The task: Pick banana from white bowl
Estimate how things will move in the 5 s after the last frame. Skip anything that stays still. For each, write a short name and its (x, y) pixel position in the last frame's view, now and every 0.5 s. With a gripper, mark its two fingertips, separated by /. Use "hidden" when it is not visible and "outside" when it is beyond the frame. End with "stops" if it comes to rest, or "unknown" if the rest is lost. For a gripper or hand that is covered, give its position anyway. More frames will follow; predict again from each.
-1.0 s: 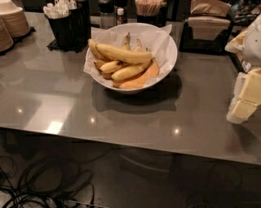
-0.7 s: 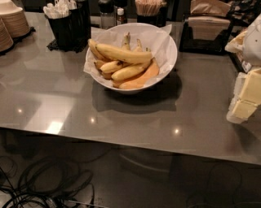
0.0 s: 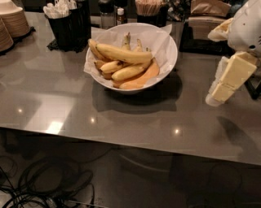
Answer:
cream robot gripper: (211, 102)/(209, 37) (184, 79)/(183, 21) (185, 75)/(184, 15) (159, 65)/(162, 15) (146, 62)/(150, 17) (140, 62)/(145, 20) (128, 61)/(133, 22) (123, 69)/(126, 38) (122, 72)/(124, 43) (119, 69)/(122, 46) (119, 63)/(122, 48)

